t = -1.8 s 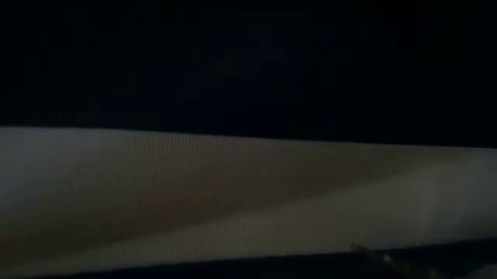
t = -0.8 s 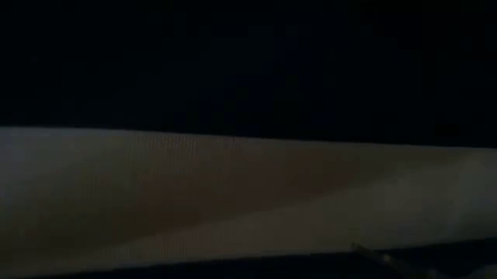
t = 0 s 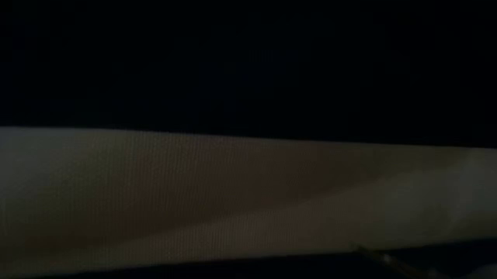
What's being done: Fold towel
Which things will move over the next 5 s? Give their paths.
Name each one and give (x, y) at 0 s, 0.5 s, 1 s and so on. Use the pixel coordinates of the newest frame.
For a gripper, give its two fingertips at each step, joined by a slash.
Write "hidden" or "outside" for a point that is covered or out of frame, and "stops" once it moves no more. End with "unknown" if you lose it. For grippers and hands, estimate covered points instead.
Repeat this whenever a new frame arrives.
robot's left gripper: (90, 55)/(90, 55) (93, 88)/(93, 88) (108, 108)/(108, 108) (115, 124)/(115, 124) (112, 139)/(114, 140) (114, 143)/(125, 145) (129, 139)/(135, 139) (115, 154)/(116, 155) (60, 181)/(60, 181) (35, 179)/(35, 179) (181, 128)/(181, 128)
robot's right gripper: (309, 88)/(309, 88) (298, 112)/(298, 112) (291, 119)/(291, 119) (288, 135)/(289, 135) (288, 143)/(293, 143) (287, 143)/(293, 143) (293, 145)/(300, 147) (293, 144)/(300, 146) (302, 144)/(309, 145) (303, 144)/(309, 145) (315, 143)/(321, 144)

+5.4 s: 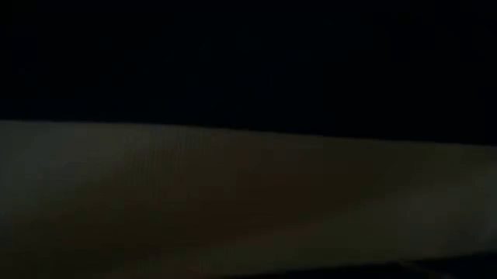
navy and white striped basket: (256, 116) (256, 116) (256, 116) (256, 116) (256, 116) (256, 116) (263, 116) (272, 116) (334, 120) (342, 120) (342, 120)
robot's left gripper: (209, 141)/(209, 141) (219, 174)/(219, 174) (188, 182)/(188, 182) (171, 138)/(171, 138) (98, 116)/(98, 116) (80, 130)/(80, 130) (36, 158)/(36, 158) (75, 184)/(75, 184) (166, 174)/(166, 174) (191, 162)/(191, 162) (189, 160)/(189, 160)
robot's right gripper: (323, 141)/(328, 140) (306, 100)/(311, 100) (295, 79)/(300, 81) (285, 79)/(291, 82) (242, 113)/(250, 117) (238, 130)/(246, 135) (238, 137)/(247, 142) (235, 132)/(243, 139) (260, 94)/(268, 101) (299, 69)/(306, 79) (318, 57)/(325, 68)

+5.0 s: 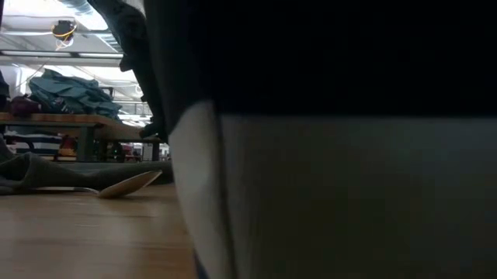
navy and white striped basket: (342, 120) (346, 93) (311, 120) (289, 134) (285, 136) stops
grey towel: (74, 172) (74, 172) (77, 172) (90, 174) (105, 176) (105, 176) (105, 176) (105, 176) (105, 176) (100, 176) (96, 176)
spoon with orange handle: (95, 188) (95, 188) (95, 188) (151, 189) (240, 192) (248, 191) (248, 191) (248, 191) (248, 191) (244, 191) (240, 191)
robot's left gripper: (189, 160)/(189, 160) (156, 169)/(156, 169) (55, 153)/(55, 153) (49, 187)/(49, 187) (106, 163)/(106, 163) outside (28, 129)/outside (78, 136)/(41, 130) (86, 143)/(55, 142) (60, 159)/(19, 157) (5, 197)/outside
robot's right gripper: (318, 57)/(325, 68) (297, 141)/(305, 143) (262, 139)/(272, 140) (250, 125)/(259, 128) (213, 45)/(222, 53) (187, 46)/(201, 59) (150, 88)/(171, 101) (136, 115)/(174, 132) (134, 150)/(171, 159) (134, 176)/(170, 178) (135, 204)/(170, 200)

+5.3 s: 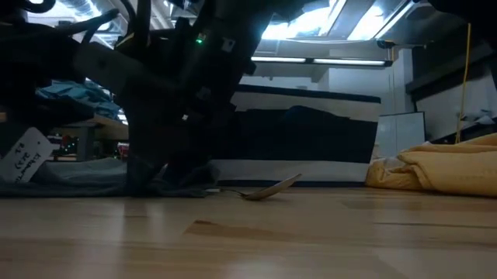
navy and white striped basket: (285, 136) (285, 136) (285, 136) (285, 136) (285, 136) (285, 136) (276, 136) (268, 136) (261, 136) (259, 132) (258, 131)
grey towel: (93, 176) (84, 179) (82, 105) (78, 105) (83, 122) (89, 139) (85, 149) (81, 158) (78, 166) stops
spoon with orange handle: (237, 191) (239, 193) (250, 196) (255, 188) (264, 191) (273, 194) (272, 195) stops
robot's left gripper: (13, 196)/outside outside outside outside outside (50, 114)/(49, 115) (59, 140)/(59, 141) (37, 170)/(36, 171) (36, 164)/(35, 165) (22, 163)/(21, 164) (23, 164)/(22, 165)
robot's right gripper: (133, 203)/(164, 199) (125, 211)/(131, 211) outside/(1, 6) outside (121, 34)/(123, 36) (152, 80)/(158, 83) (144, 112)/(170, 120) (115, 108)/(144, 119) (103, 90)/(132, 104) (82, 78)/(117, 95) (47, 13)/(88, 41)

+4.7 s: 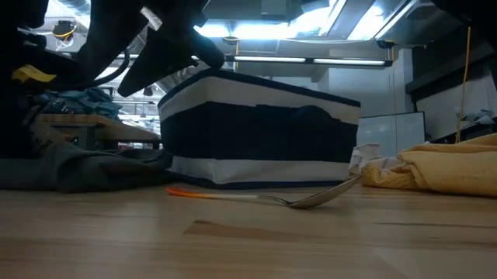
navy and white striped basket: (258, 131) (258, 131) (258, 133) (257, 136) (257, 135) (258, 134) (271, 130) stops
grey towel: (75, 168) (75, 168) (75, 168) (75, 168) (73, 170) (69, 178) (66, 199) (66, 199) stops
robot's left gripper: (23, 163)/(22, 164) (23, 164)/(22, 165) (24, 163)/(22, 165) (24, 163)/(22, 165) (15, 167)/(13, 168) outside outside (20, 129)/outside outside outside outside
robot's right gripper: (89, 79)/(122, 93) outside/(52, 15) (81, 113)/(120, 129) (96, 120)/(126, 136) (60, 169)/(97, 179) (52, 221)/(107, 228) outside outside outside outside/(62, 257) outside/(56, 255)

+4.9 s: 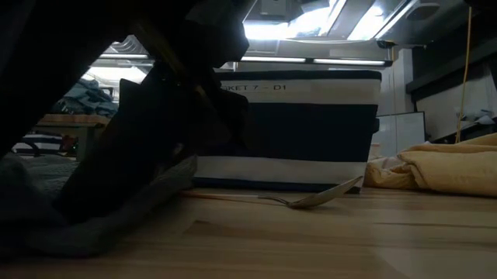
navy and white striped basket: (273, 130) (273, 130) (275, 130) (279, 129) (290, 125) (286, 115) (284, 117) (284, 123) (285, 130) (287, 136) (288, 136)
grey towel: (62, 200) (62, 200) (64, 201) (66, 201) (62, 132) (66, 109) (71, 126) (81, 140) (92, 152) (104, 161) (115, 162)
robot's left gripper: outside outside outside outside outside outside outside outside (31, 137)/(31, 137) (70, 131)/(65, 143) (70, 124)/(67, 133)
robot's right gripper: outside/(56, 255) outside/(55, 255) outside/(53, 256) outside outside outside (124, 46)/(128, 49) (167, 105)/(169, 106) (185, 132)/(187, 133) (183, 132)/(198, 133) (183, 131)/(200, 133)

